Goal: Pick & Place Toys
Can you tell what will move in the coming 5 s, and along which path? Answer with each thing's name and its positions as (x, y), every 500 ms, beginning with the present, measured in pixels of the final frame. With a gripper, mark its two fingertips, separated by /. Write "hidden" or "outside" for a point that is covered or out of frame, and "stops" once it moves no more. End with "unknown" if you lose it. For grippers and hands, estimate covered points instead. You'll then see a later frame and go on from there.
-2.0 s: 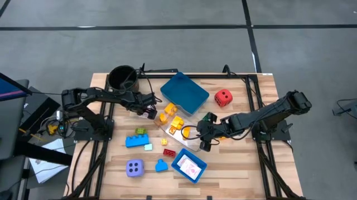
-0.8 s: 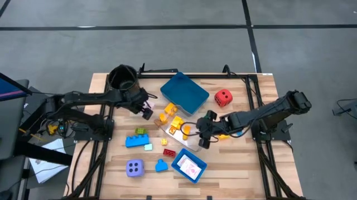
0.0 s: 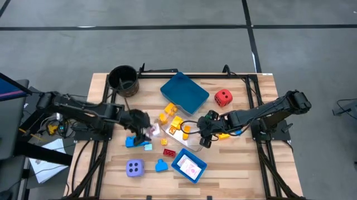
playing card: (153, 130) (160, 161) (177, 168) (187, 168) (187, 168) (188, 168) (190, 166) stops
robot's left gripper: (151, 131)/(151, 141) (162, 155)/(155, 167) (182, 161)/(173, 173) (188, 161)/(181, 171) (190, 161)/(182, 172) (191, 161)/(183, 172) (192, 160)/(185, 171) (192, 161)/(184, 172) (192, 160)/(184, 173) (189, 156)/(181, 169) (164, 147)/(160, 159)
robot's right gripper: (199, 132)/(200, 127) (204, 131)/(206, 127) (207, 130)/(209, 126) (207, 130)/(209, 125) (205, 130)/(207, 126) (197, 128)/(199, 123) (197, 134)/(199, 128) stops

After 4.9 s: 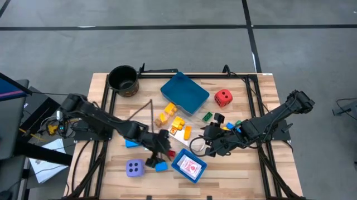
lime green brick: hidden hidden hidden hidden hidden (141, 131) (141, 132) hidden (151, 122) (154, 117) (162, 119)
robot's left gripper: (170, 149)/(165, 161) (153, 139)/(151, 150) (152, 136)/(150, 148) (150, 135)/(149, 146) (141, 122)/(143, 132) (140, 123)/(142, 132) (138, 125)/(140, 134) (140, 123)/(141, 129) (144, 122)/(145, 126) (151, 112)/(152, 116) (161, 106)/(163, 110)

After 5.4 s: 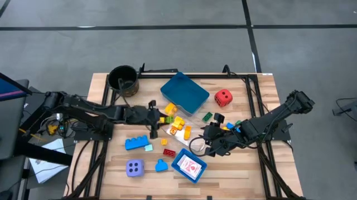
lime green brick: (168, 119) (176, 128) (187, 135) (194, 140) (194, 141) (194, 141) (194, 141) (194, 141) (197, 141) stops
robot's left gripper: (170, 118)/(170, 123) (176, 126)/(176, 132) (190, 133)/(189, 139) (194, 139)/(193, 144) (194, 139)/(193, 145) (194, 139)/(193, 145) (194, 139)/(193, 145) (194, 139)/(193, 145) (194, 137)/(193, 147) (185, 133)/(184, 145) (163, 126)/(161, 138)

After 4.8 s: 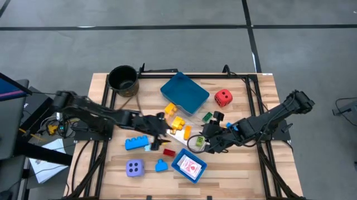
brown wooden block: hidden (158, 122) (158, 122) (158, 122) (158, 122) (158, 122) (157, 121) (156, 117) (163, 118) (174, 126) (186, 135)
robot's left gripper: (172, 130)/(171, 141) (157, 116)/(157, 127) (158, 114)/(159, 124) (157, 118)/(158, 125) (157, 119)/(158, 124) (157, 119)/(158, 124) (157, 119)/(157, 124) (155, 110)/(156, 115) (162, 115)/(162, 121) (175, 124)/(175, 129) (187, 133)/(186, 139)

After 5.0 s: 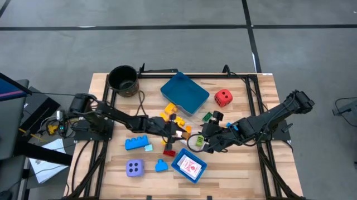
brown wooden block: (186, 135) (190, 138) (190, 140) (191, 144) stops
robot's left gripper: (187, 133)/(186, 139) (190, 136)/(189, 141) (190, 137)/(188, 144) (190, 136)/(188, 145) (187, 135)/(185, 145) (177, 133)/(175, 143) (171, 136)/(169, 145) (169, 135)/(167, 144) (164, 132)/(162, 142) (154, 126)/(153, 135) (151, 124)/(150, 133)
robot's right gripper: (199, 131)/(200, 126) (199, 131)/(200, 126) (199, 131)/(200, 126) (199, 131)/(200, 126) (199, 131)/(200, 126) (199, 131)/(201, 126) (199, 128)/(200, 123) (197, 122)/(199, 117) (196, 116)/(199, 111) (196, 105)/(202, 100) (208, 97)/(219, 90)

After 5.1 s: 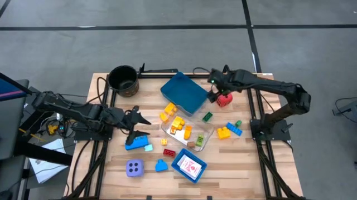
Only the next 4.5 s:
robot's right gripper: (213, 95)/(224, 87) (220, 96)/(232, 90) (219, 100)/(230, 94) stops

